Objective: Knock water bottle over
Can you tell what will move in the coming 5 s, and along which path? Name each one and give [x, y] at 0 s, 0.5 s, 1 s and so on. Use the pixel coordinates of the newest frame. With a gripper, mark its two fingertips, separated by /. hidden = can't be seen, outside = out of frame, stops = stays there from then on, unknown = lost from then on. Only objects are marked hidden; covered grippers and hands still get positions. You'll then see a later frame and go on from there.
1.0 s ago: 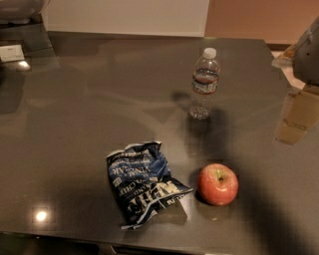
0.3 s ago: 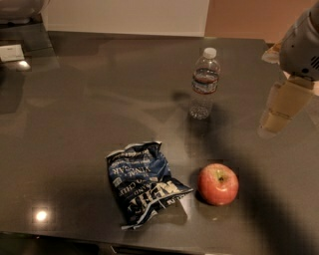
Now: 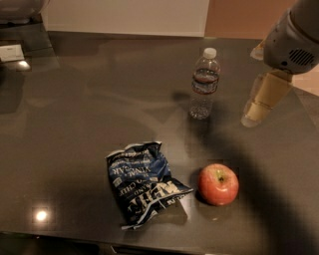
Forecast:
clear plastic water bottle: [204, 85] [204, 85] [204, 85] [204, 85] [204, 85] [204, 83] [209, 73] [217, 70] [223, 76] [225, 85] [225, 92]
robot gripper with tan fingers: [248, 123]/[253, 55] [230, 114]/[240, 55] [216, 106]/[229, 54] [206, 101]/[221, 55] [199, 97]/[214, 57] [201, 87]/[207, 67] [206, 75]/[209, 63] [214, 71]/[215, 59] [220, 78]/[219, 65] [222, 88]/[220, 74] [222, 96]/[220, 83]

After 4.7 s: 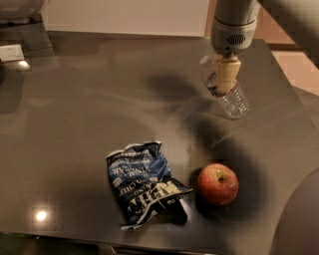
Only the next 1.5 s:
clear plastic water bottle: [225, 88] [225, 95] [221, 99] [214, 102]
robot gripper with tan fingers: [222, 91]/[221, 78] [221, 99]/[220, 85] [224, 107]/[220, 84] [229, 116]/[221, 78]

